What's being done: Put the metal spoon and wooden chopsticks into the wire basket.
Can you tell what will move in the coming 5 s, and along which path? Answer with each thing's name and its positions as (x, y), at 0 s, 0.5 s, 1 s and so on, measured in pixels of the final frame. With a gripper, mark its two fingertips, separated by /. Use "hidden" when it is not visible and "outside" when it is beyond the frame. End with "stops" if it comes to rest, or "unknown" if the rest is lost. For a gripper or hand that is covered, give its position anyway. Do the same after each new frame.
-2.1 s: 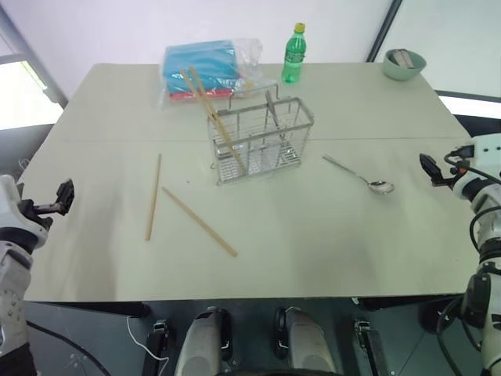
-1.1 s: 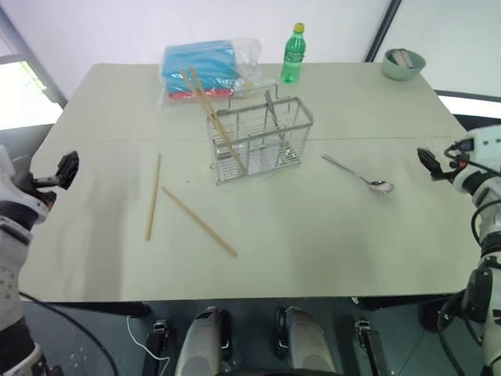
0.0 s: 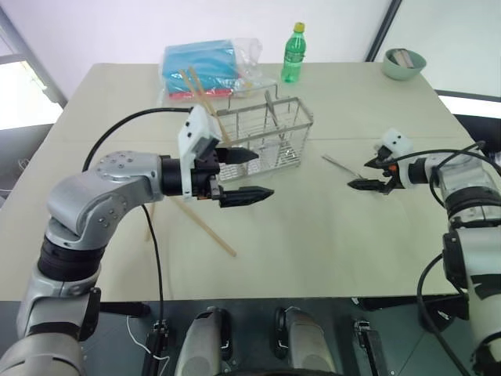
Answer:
metal spoon: (361, 176) (365, 173) (372, 136) (324, 50) (283, 85) (289, 122) (291, 122) (296, 122) (298, 123) stops
wooden chopstick: (153, 197) (153, 197) (154, 196) (155, 196) (153, 197) (153, 197) (154, 196) (157, 196) (159, 195) (152, 178) (158, 110)
left gripper: (274, 192)/(259, 156) (274, 190)/(259, 153) (266, 170)/(247, 134) (257, 147)/(235, 115) (258, 137)/(233, 104) (249, 126)/(222, 95) (210, 111)/(182, 92) (163, 152)/(158, 148) (169, 167)/(166, 163) (159, 150)/(155, 147) (149, 135)/(145, 131)
right gripper: (348, 184)/(364, 164) (357, 174)/(361, 171) (367, 136)/(371, 133) (318, 45)/(322, 42) (279, 83)/(287, 80) (290, 78)/(312, 75) (328, 86)/(347, 74) (339, 172)/(336, 139) (338, 179)/(335, 144) (337, 181)/(335, 146) (338, 177)/(337, 145)

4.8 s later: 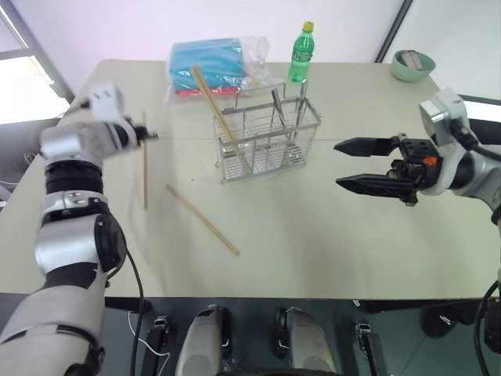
metal spoon: (298, 123) (307, 123) stops
wooden chopstick: (145, 161) (177, 35) (233, 67) (238, 111) (227, 122) (227, 122) (230, 122) (231, 121) (228, 121) (232, 120) (232, 119)
wooden chopstick: (203, 220) (211, 219) (211, 219) (211, 219) (208, 219) (208, 219) (210, 219) (202, 219) (176, 174) (159, 55) (227, 59)
wire basket: (266, 137) (276, 137) (276, 137) (272, 136) (272, 136) (272, 136) (275, 137) (276, 137) (273, 136) (277, 136) (277, 136)
left gripper: (149, 135)/(145, 131) outside (233, 19)/(229, 16) (261, 51)/(223, 52) (181, 21)/(139, 26) (190, 139)/(169, 144) (186, 176)/(175, 179) (183, 190)/(177, 191) (150, 138)/(145, 138) (116, 2)/(111, 1) (214, 0)/(208, 0)
right gripper: (335, 181)/(333, 147) (341, 171)/(342, 141) (352, 162)/(356, 133) (358, 153)/(363, 128) (348, 156)/(353, 132) (343, 157)/(348, 132) (342, 159)/(348, 135) (342, 160)/(349, 135) (343, 157)/(351, 132) (351, 152)/(358, 130) (359, 146)/(367, 125)

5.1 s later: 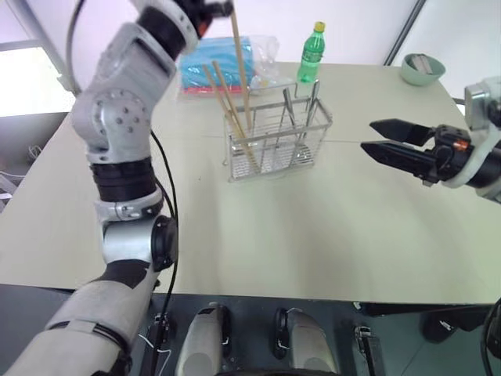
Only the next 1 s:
wooden chopstick: (240, 60) (235, 89) (225, 103)
left gripper: (233, 0)/(228, 0) (240, 0)/(216, 0) (243, 0)/(194, 0)

